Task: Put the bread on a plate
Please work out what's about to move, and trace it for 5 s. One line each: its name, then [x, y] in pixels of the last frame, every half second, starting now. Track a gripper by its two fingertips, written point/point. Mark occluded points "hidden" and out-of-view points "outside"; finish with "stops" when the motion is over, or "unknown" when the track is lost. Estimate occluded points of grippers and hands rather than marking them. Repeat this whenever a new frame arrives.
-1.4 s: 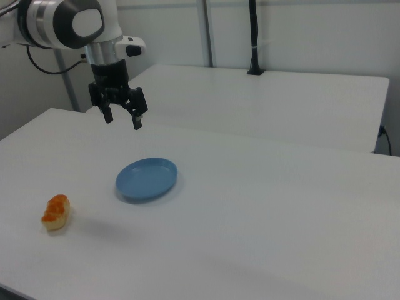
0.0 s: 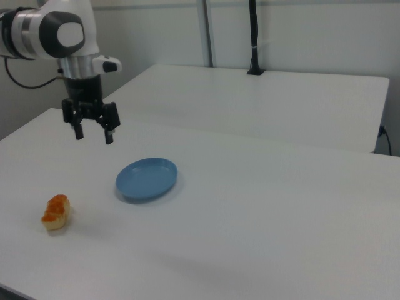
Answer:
bread roll: [56, 212] [56, 212] [56, 212] [56, 212] [64, 205] [79, 189] [94, 173] [125, 169] [140, 172] [146, 173] [147, 172]
gripper: [108, 143]/[81, 139] [74, 167]/[45, 164] [68, 190]/[38, 188] [70, 214]/[42, 217] [63, 219]/[48, 220] [74, 200]/[64, 200] [99, 179]/[88, 178] [131, 175]/[121, 174] [149, 178]/[137, 177] [156, 170]/[134, 168] [154, 147]/[132, 145]

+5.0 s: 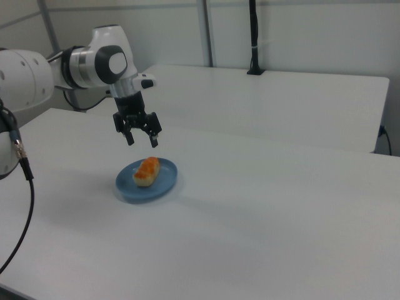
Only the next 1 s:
gripper: [154, 146]/[132, 145] [147, 134]/[125, 132] [148, 120]/[125, 114]

